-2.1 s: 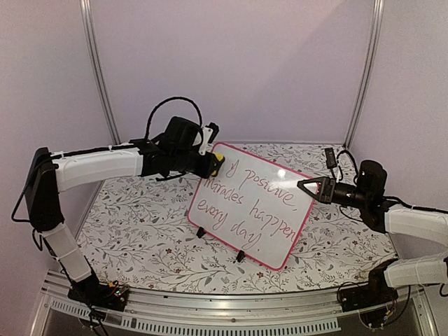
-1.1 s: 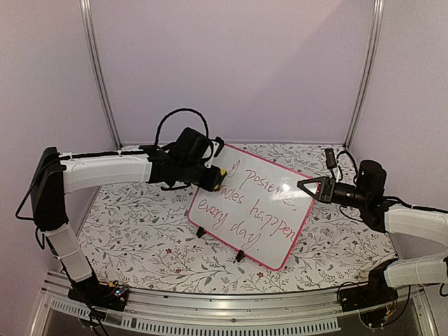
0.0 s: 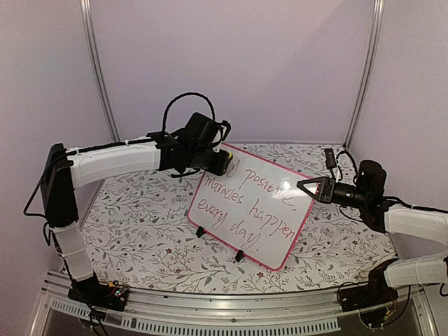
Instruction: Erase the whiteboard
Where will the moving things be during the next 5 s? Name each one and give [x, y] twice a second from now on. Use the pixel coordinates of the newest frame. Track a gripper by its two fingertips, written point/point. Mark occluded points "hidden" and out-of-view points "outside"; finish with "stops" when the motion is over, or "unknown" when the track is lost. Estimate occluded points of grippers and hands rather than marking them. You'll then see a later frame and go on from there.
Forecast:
yellow and black eraser: [225, 162] [215, 180] [224, 176] [221, 180] [219, 183] [220, 182] [226, 172] [231, 164] [228, 172] [219, 187] [219, 187]
robot's left gripper: [221, 161]/[227, 163] [212, 180]/[217, 182] [220, 174]/[226, 176] [222, 173]/[228, 175] [216, 185]/[222, 186] [219, 181]/[225, 183] [225, 168]/[231, 170] [229, 162]/[235, 164] [225, 172]/[231, 174] [217, 186]/[223, 188] [217, 186]/[223, 187]

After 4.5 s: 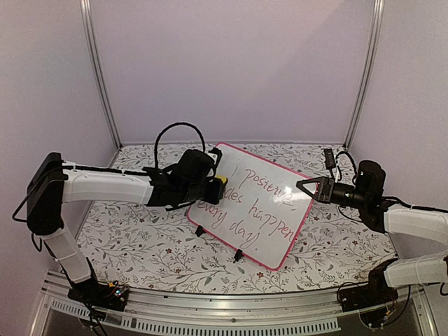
yellow and black eraser: [218, 188] [219, 187] [227, 172] [223, 178] [216, 188] [215, 191] [228, 176] [230, 174] [219, 190] [221, 185] [221, 177]
robot's left gripper: [217, 186]/[223, 188] [217, 186]/[223, 187] [223, 168]/[229, 170] [225, 169]/[231, 170] [216, 185]/[222, 186] [211, 191]/[217, 193] [227, 174]/[232, 176] [230, 171]/[236, 173] [218, 188]/[224, 189] [222, 180]/[228, 182] [221, 166]/[226, 167]

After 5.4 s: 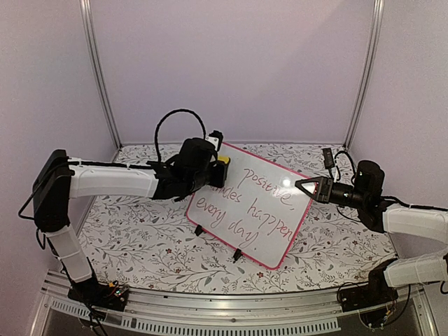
yellow and black eraser: [221, 169] [231, 174] [238, 177] [236, 183] [230, 191] [237, 181] [242, 178] [237, 185] [241, 181] [238, 189] [235, 192]
robot's left gripper: [220, 166]/[225, 168] [232, 173]/[237, 175] [237, 175]/[242, 178] [237, 179]/[242, 181] [228, 189]/[233, 192] [231, 186]/[237, 188] [244, 172]/[249, 174] [233, 187]/[238, 189] [243, 176]/[248, 178] [243, 182]/[249, 184] [232, 191]/[238, 193]

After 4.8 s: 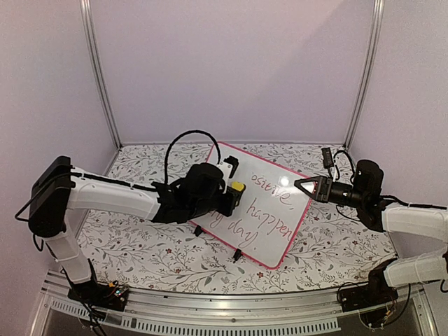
yellow and black eraser: [235, 194] [238, 189] [243, 183] [238, 187] [246, 181] [252, 178] [254, 179] [250, 184] [250, 185] [253, 182] [255, 181]
robot's left gripper: [233, 191]/[238, 194] [248, 174]/[253, 176] [245, 178]/[250, 180] [236, 185]/[241, 187] [249, 175]/[255, 177] [247, 184]/[252, 186] [246, 185]/[251, 188] [250, 179]/[255, 182] [240, 189]/[246, 192] [250, 179]/[256, 182] [243, 189]/[249, 191]

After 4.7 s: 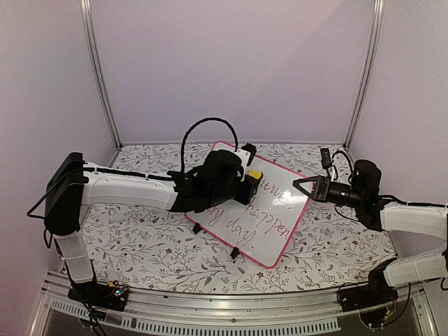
yellow and black eraser: [252, 183] [256, 179] [260, 176] [250, 188] [260, 179] [254, 188] [263, 179] [266, 180] [263, 185] [267, 174] [262, 171]
robot's left gripper: [250, 180]/[255, 183] [244, 188]/[250, 190] [258, 173]/[264, 176] [244, 189]/[249, 192] [261, 172]/[267, 175] [249, 189]/[254, 191] [265, 173]/[270, 176] [264, 177]/[269, 179] [259, 185]/[265, 187] [265, 170]/[270, 172] [260, 167]/[266, 169]

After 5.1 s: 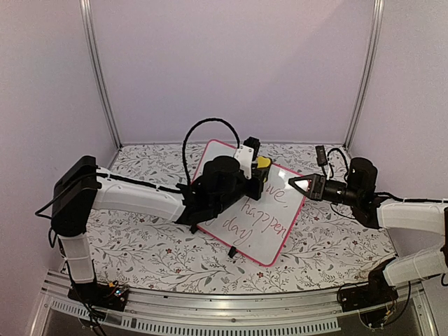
yellow and black eraser: [262, 171] [264, 174] [267, 191] [262, 202] [264, 198] [263, 188] [256, 197] [255, 194] [251, 191] [241, 180] [250, 178]
robot's left gripper: [260, 166]/[265, 168] [262, 169]/[268, 171] [267, 188]/[273, 191] [257, 204]/[263, 206] [262, 195]/[268, 198] [261, 185]/[266, 187] [255, 195]/[260, 198] [272, 188]/[277, 191] [249, 188]/[255, 191] [231, 173]/[237, 174] [245, 173]/[251, 175]

